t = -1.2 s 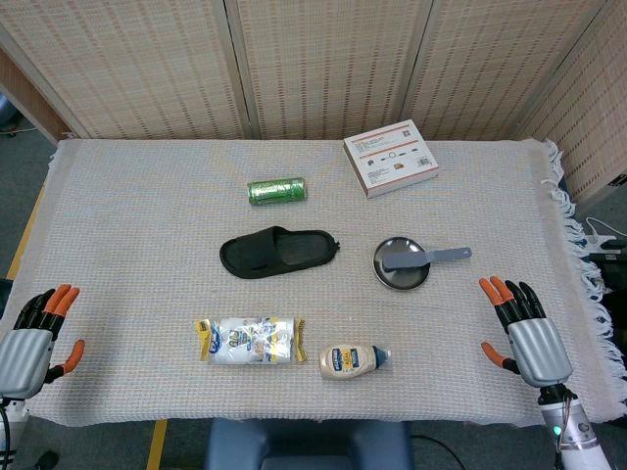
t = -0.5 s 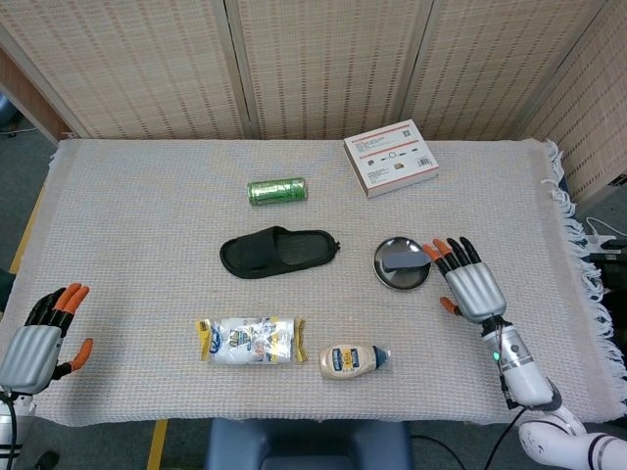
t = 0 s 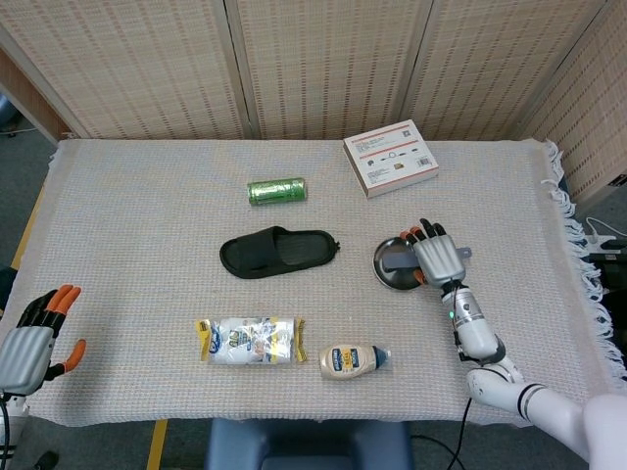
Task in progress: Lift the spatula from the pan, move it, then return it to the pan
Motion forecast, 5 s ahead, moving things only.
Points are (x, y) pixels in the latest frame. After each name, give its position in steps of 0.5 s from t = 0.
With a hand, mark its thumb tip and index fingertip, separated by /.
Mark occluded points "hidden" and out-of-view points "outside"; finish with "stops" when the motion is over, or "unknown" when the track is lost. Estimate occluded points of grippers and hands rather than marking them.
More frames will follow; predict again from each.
grey spatula: (425, 258) (426, 258) (428, 258) (429, 261) (429, 258) (402, 238) (364, 231) (339, 238) (326, 243) (326, 242) (331, 240)
right robot hand: (416, 271)/(402, 234) (412, 270)/(404, 242) (414, 270)/(406, 243) (415, 271)/(408, 244) (412, 267)/(407, 242) (385, 250)/(377, 225) (347, 244)/(336, 219) (321, 251)/(310, 227) (308, 256)/(296, 233) (308, 255)/(295, 232) (313, 253)/(301, 230)

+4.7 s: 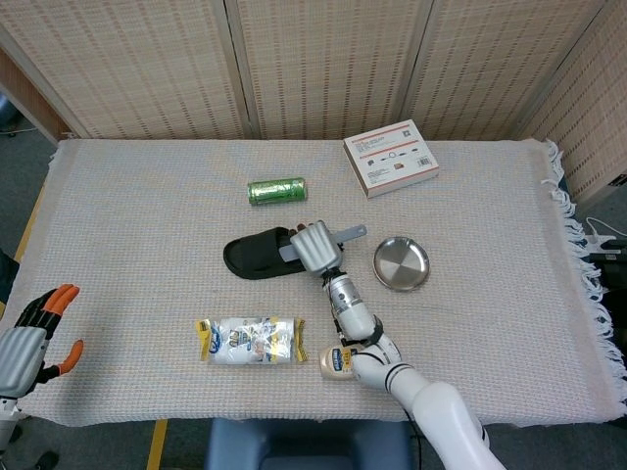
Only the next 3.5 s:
grey spatula: (321, 243) (338, 238) (322, 246) (338, 236) (406, 242) (440, 263) stops
right robot hand: (304, 256)/(291, 233) (319, 251)/(308, 228) (305, 258)/(292, 236) (320, 249)/(309, 224) (388, 252)/(381, 226) (423, 273)/(417, 243) (420, 277)/(411, 240) (432, 287)/(422, 237)

